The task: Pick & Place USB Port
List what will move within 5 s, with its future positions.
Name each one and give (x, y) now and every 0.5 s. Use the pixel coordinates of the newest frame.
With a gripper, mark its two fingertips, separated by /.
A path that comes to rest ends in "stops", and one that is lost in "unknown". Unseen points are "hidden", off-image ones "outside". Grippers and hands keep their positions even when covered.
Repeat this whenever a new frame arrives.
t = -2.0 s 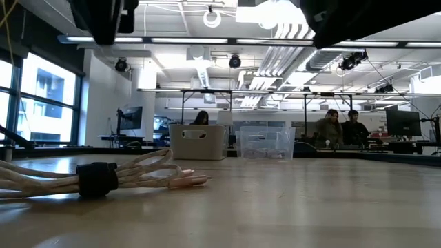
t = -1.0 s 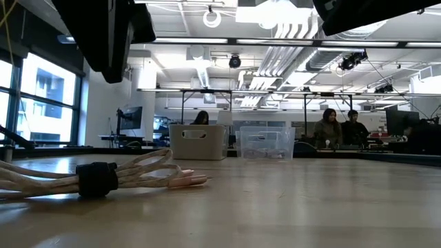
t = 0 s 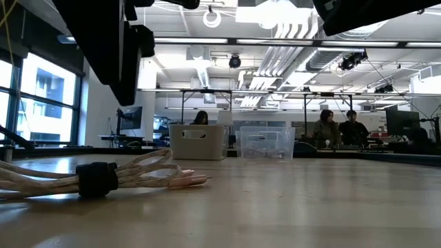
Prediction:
bundled pink USB cable: (98, 176) (98, 176) (98, 176) (98, 176) (96, 175) (103, 166) (169, 11) (192, 13) (204, 66) (205, 118) (201, 136)
robot's left gripper: (126, 103)/(109, 84) (99, 136)/(79, 119) (127, 146)/(117, 140) (115, 167)/(102, 164) (114, 193)/(97, 196) (115, 180)/(112, 180) (182, 26)/(181, 26) (203, 14)/(203, 14) (207, 70)/(208, 70) (206, 123)/(207, 123) (204, 123)/(209, 122)
robot's right gripper: (362, 21)/(329, 31) (374, 18)/(338, 28) (401, 4)/(356, 17) outside/(363, 14) outside outside outside/(356, 2) outside outside/(326, 0) (364, 15)/(337, 20) (338, 38)/(319, 39)

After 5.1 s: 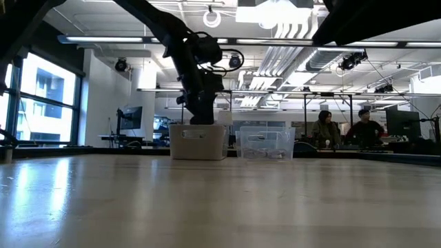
robot's left gripper: (204, 123)/(210, 122) (214, 77)/(218, 75) (190, 2)/(190, 2) outside outside (98, 12)/(98, 12) (88, 2)/(88, 2) (105, 23)/(105, 23) (109, 50)/(109, 50) (108, 51)/(108, 51) (115, 66)/(115, 66)
robot's right gripper: (336, 41)/(317, 42) (301, 54)/(293, 49) outside outside outside (385, 2)/(385, 2) outside (379, 7)/(379, 7) (372, 21)/(372, 21) (366, 46)/(366, 46) (363, 51)/(363, 51)

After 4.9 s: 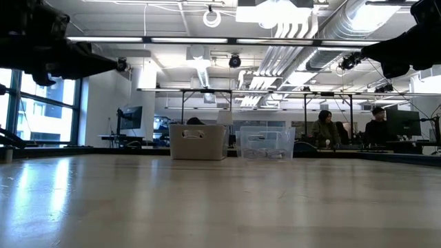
robot's right gripper: (363, 51)/(363, 51) (363, 52)/(363, 52) (363, 52)/(363, 52) (362, 53)/(362, 53) (355, 61)/(355, 61) (345, 66)/(345, 66) (335, 75)/(335, 75) (331, 79)/(331, 79) (331, 84)/(331, 84) (333, 91)/(333, 91) (333, 90)/(333, 90)

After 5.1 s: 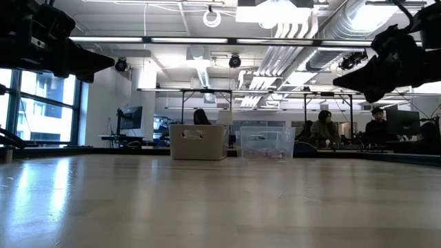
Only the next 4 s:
robot's right gripper: (333, 86)/(333, 86) (336, 65)/(336, 65) stops

